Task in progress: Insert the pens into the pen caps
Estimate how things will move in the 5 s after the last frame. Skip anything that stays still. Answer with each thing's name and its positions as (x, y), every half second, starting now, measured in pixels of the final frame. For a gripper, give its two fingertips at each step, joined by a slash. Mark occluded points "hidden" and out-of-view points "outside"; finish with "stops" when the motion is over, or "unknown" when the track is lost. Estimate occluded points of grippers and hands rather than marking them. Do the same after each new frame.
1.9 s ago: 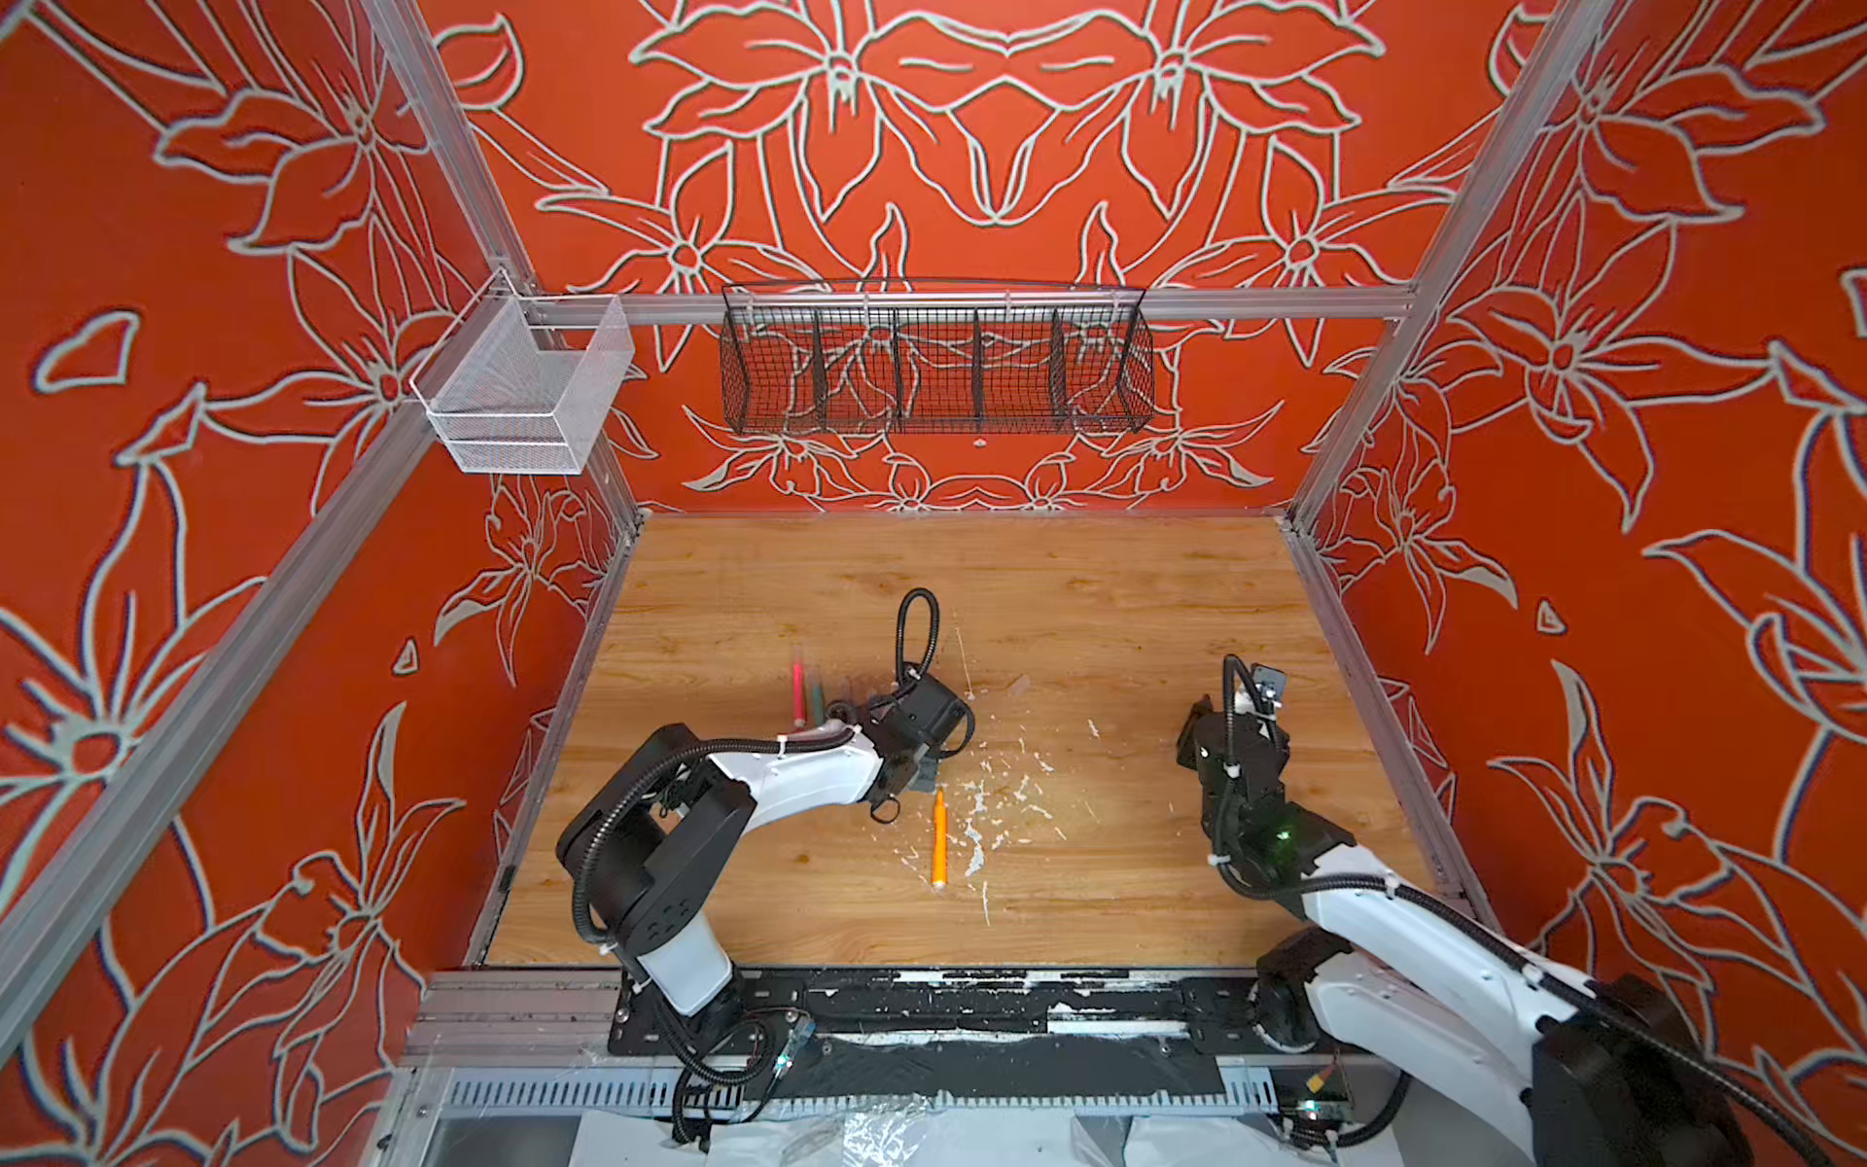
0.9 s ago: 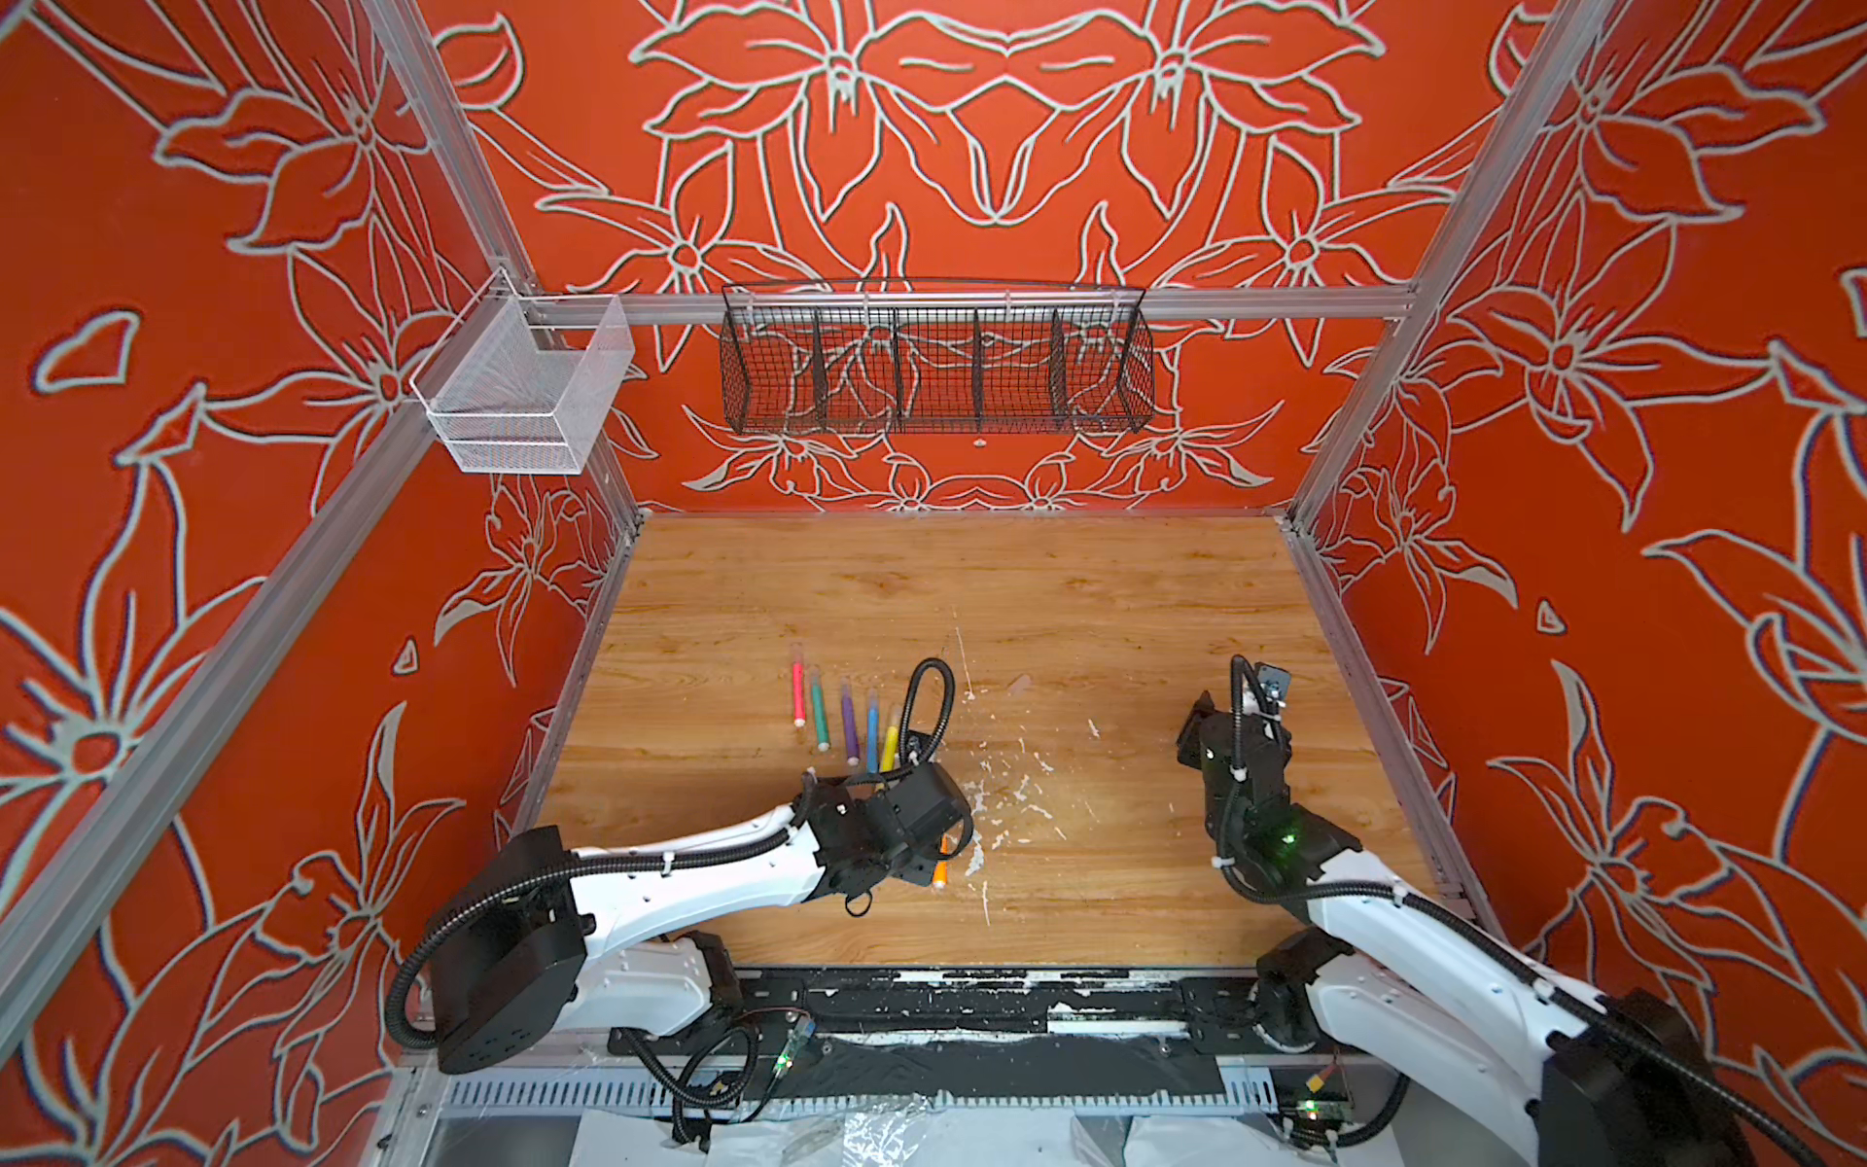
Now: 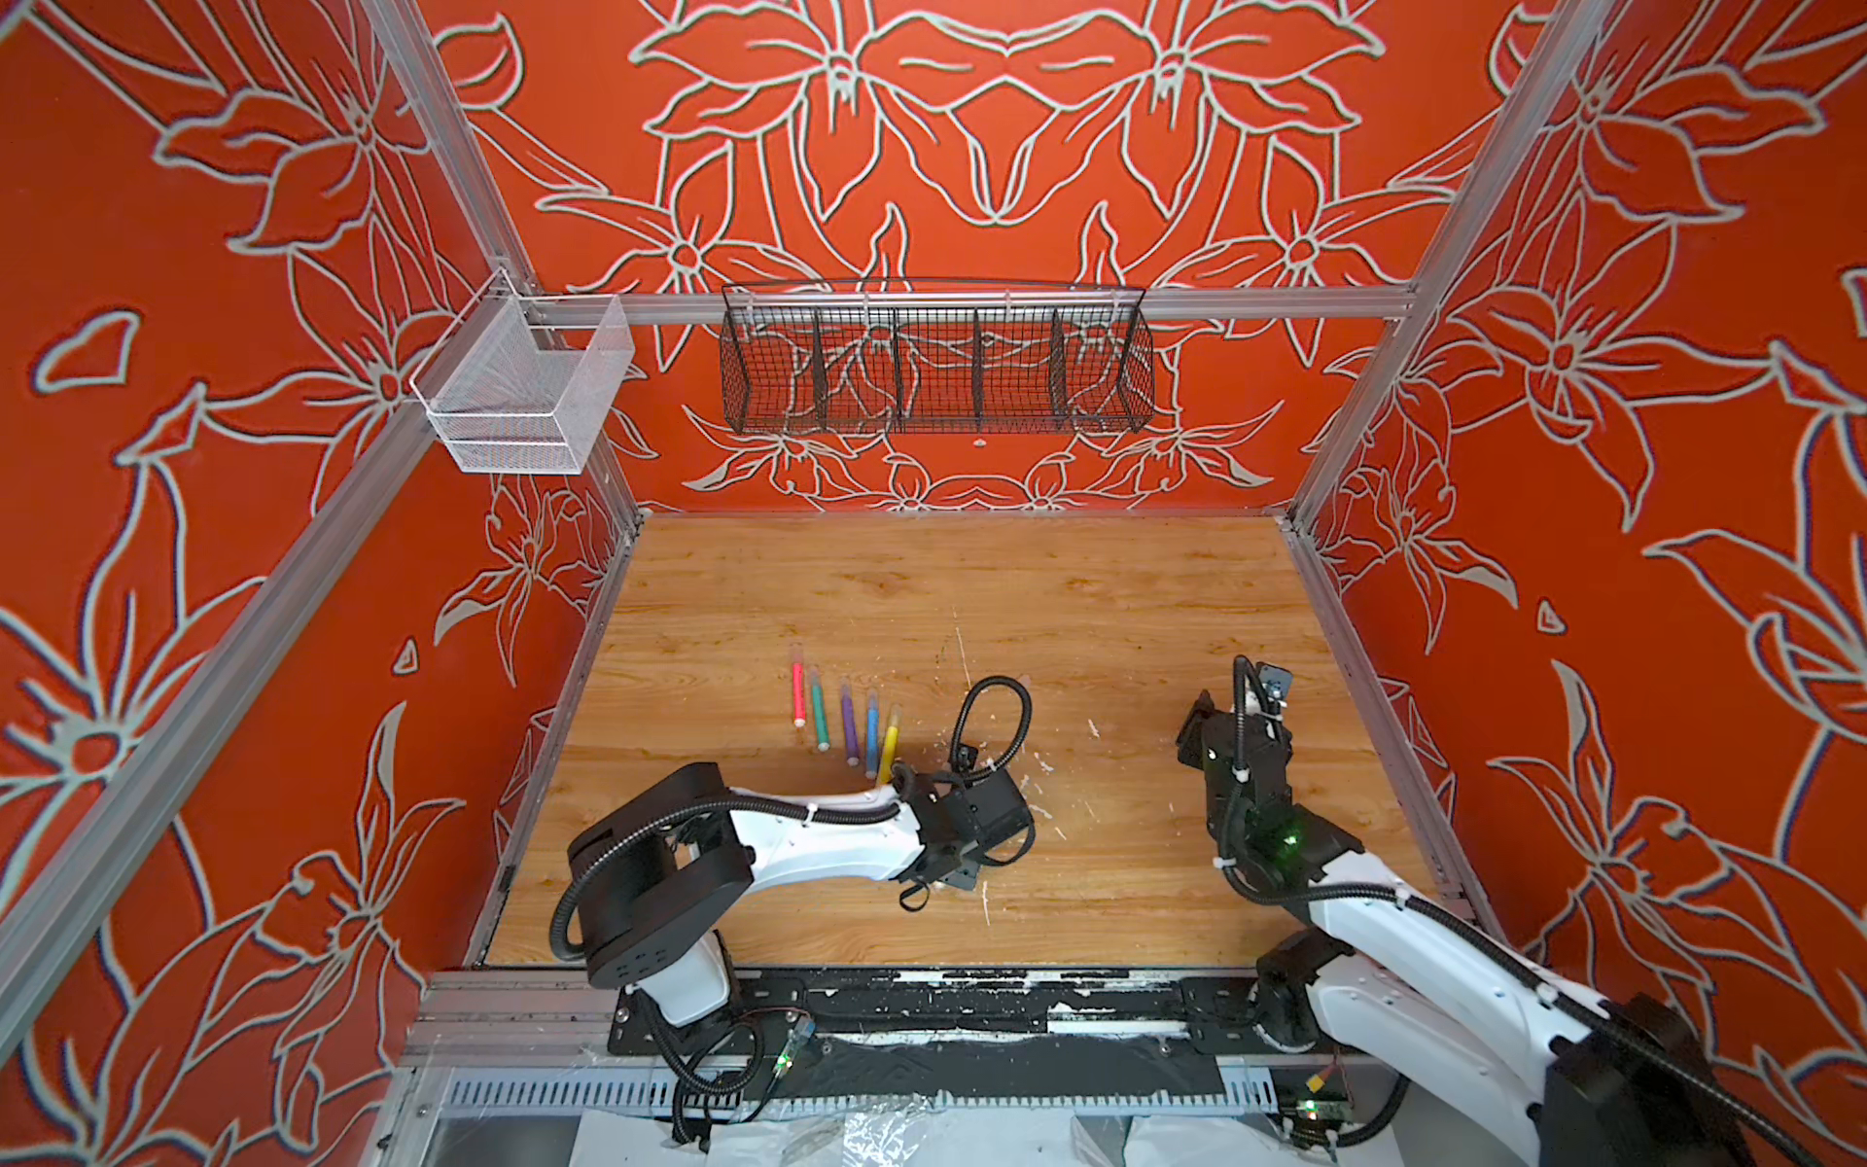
orange highlighter pen: hidden hidden hidden hidden (1027, 648) (1010, 646) (982, 643) (982, 653) (993, 670) (1005, 689) (1015, 703)
left gripper: (928, 846)/(957, 852) (930, 846)/(952, 852) (933, 846)/(949, 850) (931, 846)/(946, 849) (987, 725)/(1002, 732) (996, 664)/(1011, 673) (965, 663)/(980, 671) (963, 674)/(977, 682) (974, 687)/(988, 697) (987, 699)/(1002, 712) (995, 708)/(1016, 727)
right gripper: (1184, 724)/(1205, 694) (1187, 721)/(1207, 692) (1187, 721)/(1208, 691) (1190, 723)/(1210, 694) (1169, 720)/(1172, 669) (1100, 714)/(1109, 662) (1003, 708)/(1037, 671) (968, 704)/(1001, 674) (976, 697)/(1003, 671) (1000, 686)/(1021, 666) (1019, 677)/(1036, 663)

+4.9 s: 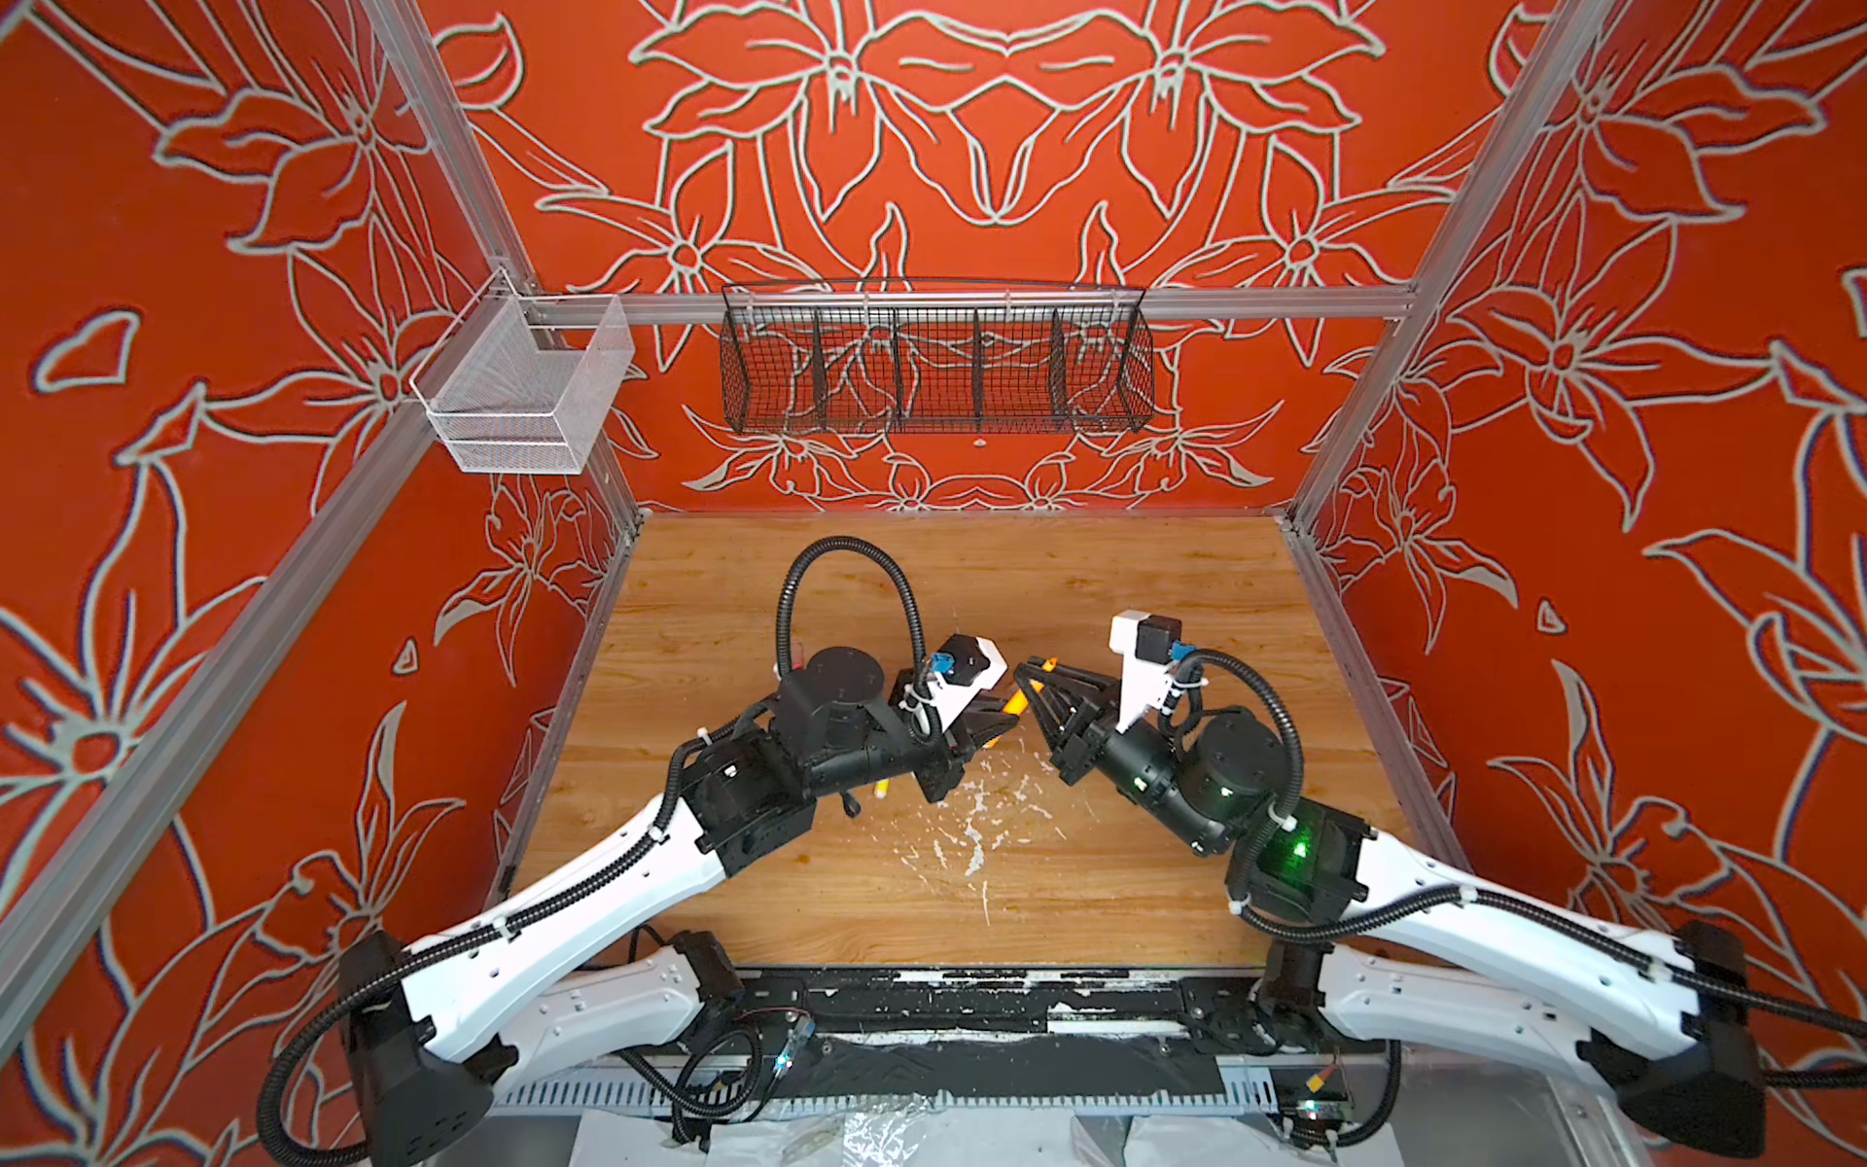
orange highlighter pen: (1015, 703) (1015, 703) (1015, 701) (999, 670) (913, 618) (888, 605) stops
left gripper: (998, 709)/(1012, 724) (986, 703)/(1033, 741) (993, 699)/(1028, 727) (983, 681)/(1006, 698) (903, 637)/(928, 642) (879, 625)/(908, 628) stops
right gripper: (1018, 677)/(1036, 662) (1021, 677)/(1036, 665) (1023, 681)/(1038, 667) (1033, 678)/(1057, 666) (1071, 672)/(1106, 670) (1054, 676)/(1075, 669) (1030, 686)/(1048, 676) (1010, 691)/(1035, 691) stops

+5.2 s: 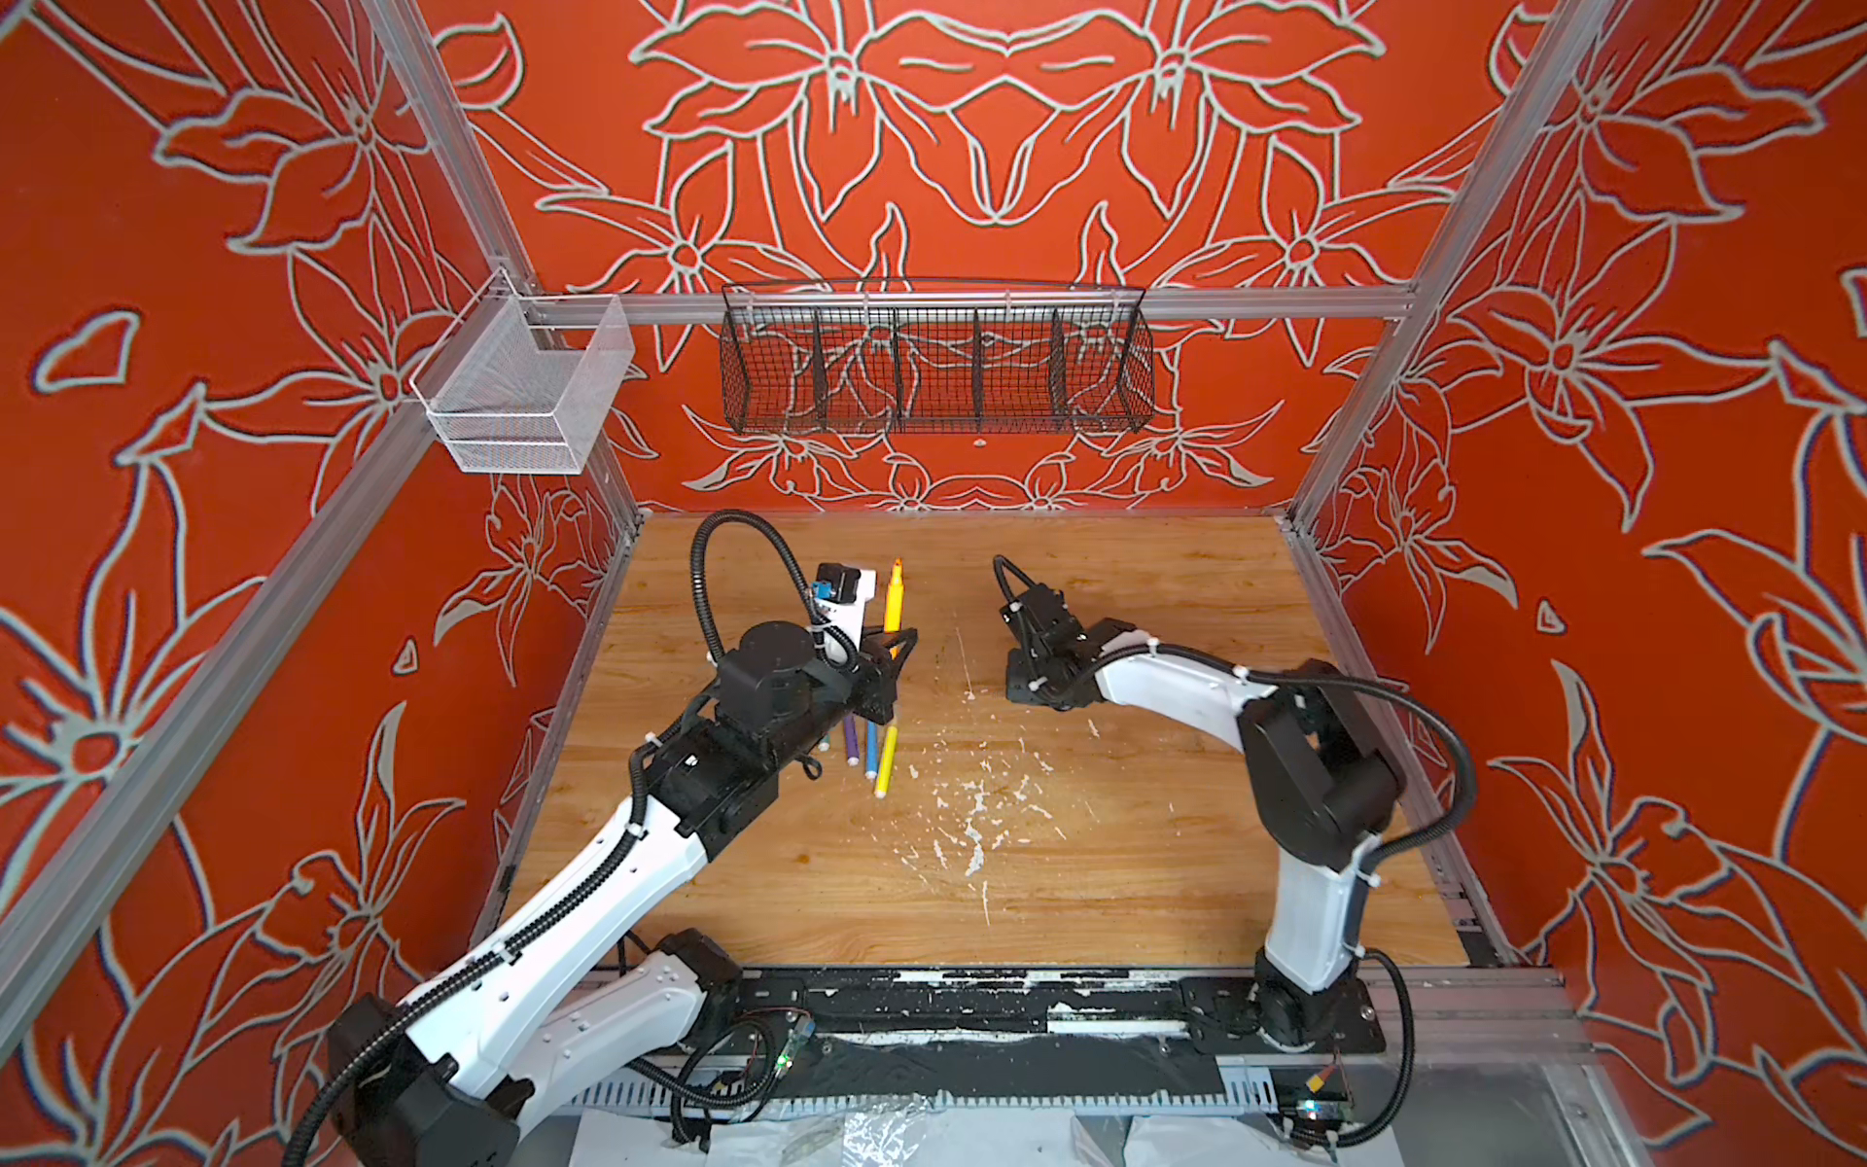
orange highlighter pen: (893, 610) (945, 630) (1015, 662) (1024, 671) (1021, 670) (1019, 669) (1014, 667) (1013, 668) (1021, 674) (1033, 665) (1053, 641)
translucent pen cap: hidden hidden (1144, 586) (1088, 581) (1067, 596) (1047, 612) (1034, 620) (1033, 625) (1041, 633) (1053, 626) (1076, 605)
left gripper: (887, 633)/(916, 633) (936, 651)/(969, 659) (1001, 680)/(1036, 694) (1009, 691)/(1044, 703) (1007, 690)/(1042, 701) (1004, 689)/(1040, 698) (999, 689)/(1034, 697) (997, 690)/(1032, 700) (1004, 695)/(1039, 706) (1013, 687)/(1048, 698) (1030, 662)/(1065, 676)
right gripper: (1009, 689)/(1027, 694) (1094, 624)/(1106, 616) (1144, 575)/(1155, 566) (1091, 569)/(1103, 560) (1069, 585)/(1081, 576) (1047, 601)/(1059, 592) (1031, 626)/(1043, 616) (1025, 638)/(1037, 626) (1026, 620)/(1040, 608) (1037, 600)/(1052, 591) (1065, 578)/(1080, 568)

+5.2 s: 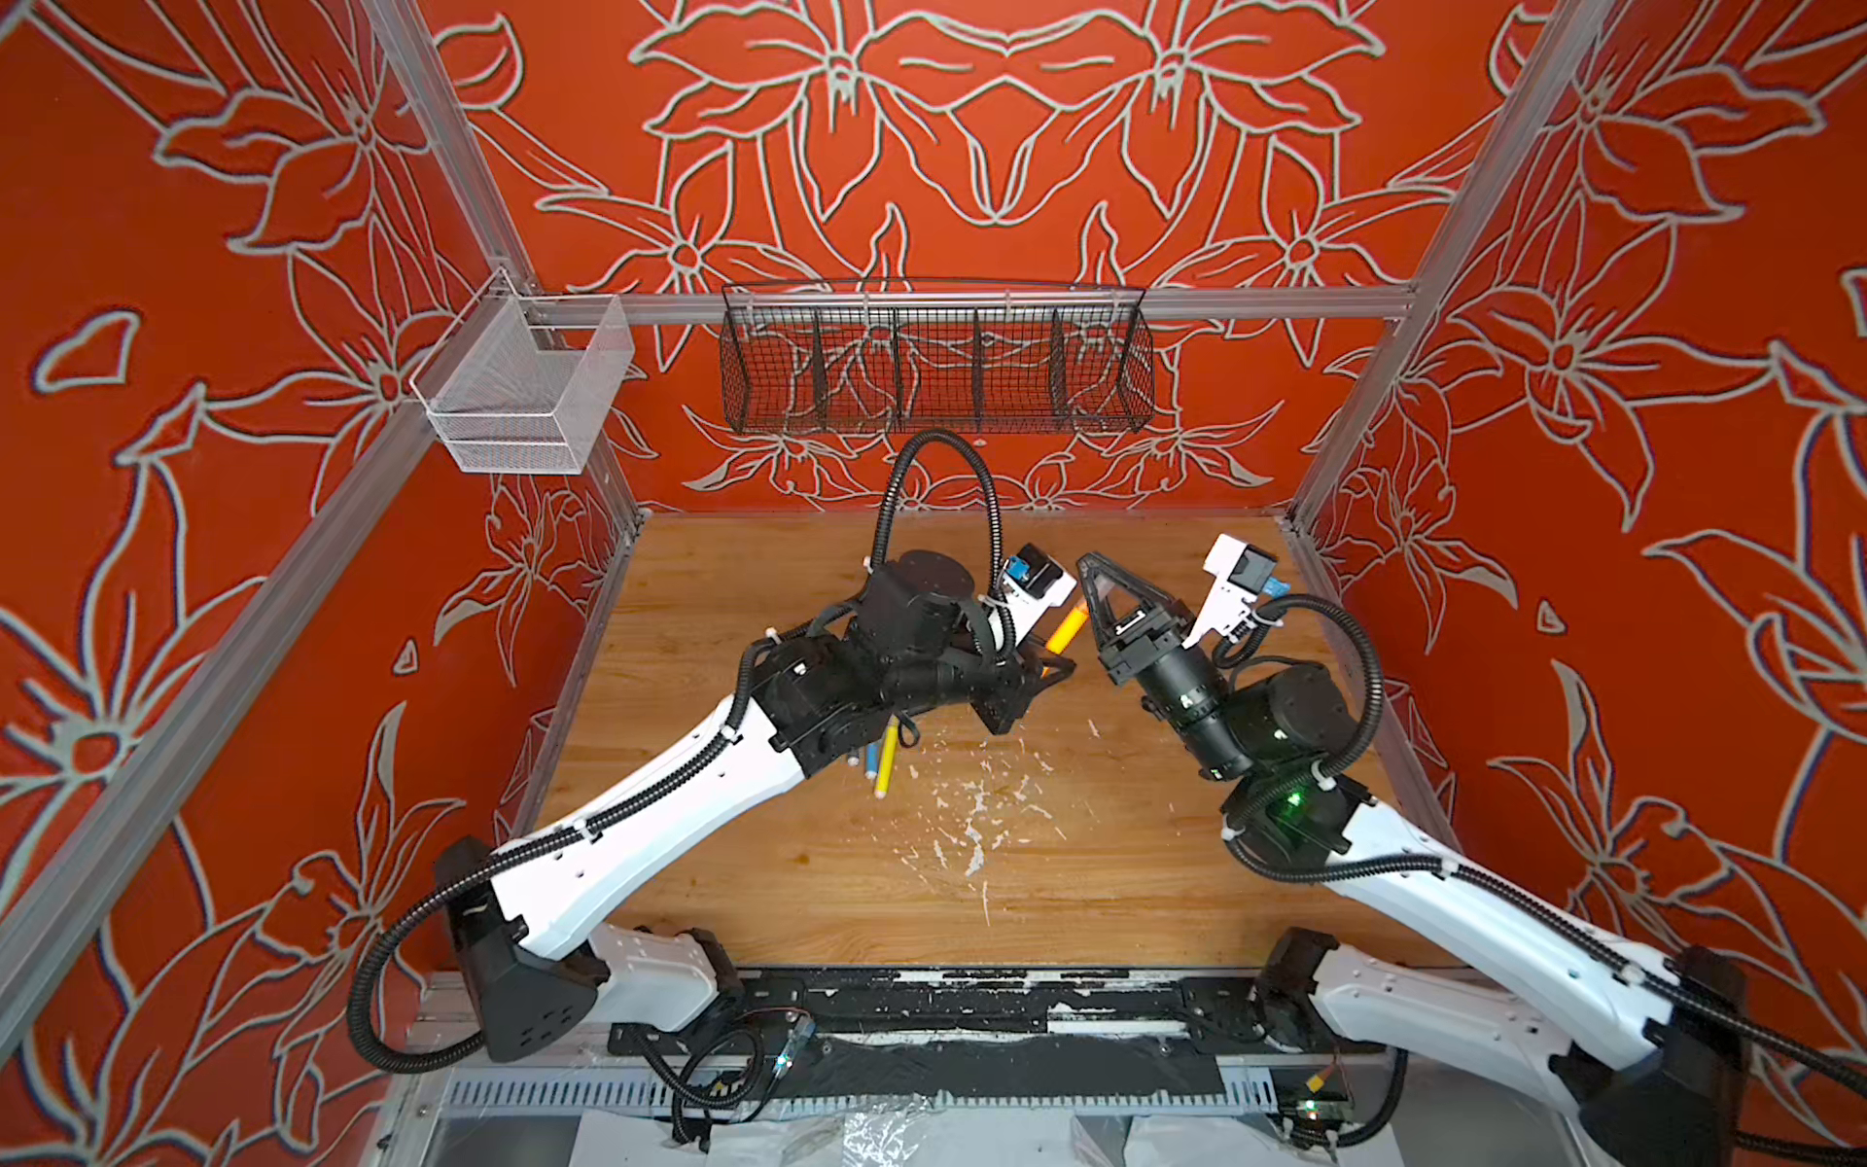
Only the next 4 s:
orange highlighter pen: (1062, 630) (986, 619) (969, 667) (953, 716) (939, 756) stops
translucent pen cap: (1088, 595) (1001, 578) hidden hidden hidden hidden (939, 721) stops
left gripper: (1039, 651)/(1074, 665) (969, 648)/(1001, 654) (951, 680)/(984, 685) (933, 712)/(967, 716) (903, 733)/(936, 737) (824, 709)/(845, 716) (777, 694)/(792, 703) stops
right gripper: (1079, 569)/(1094, 557) (1050, 648)/(1109, 642) (1100, 661)/(1144, 653) (1150, 675)/(1179, 665) (1189, 686)/(1207, 674) stops

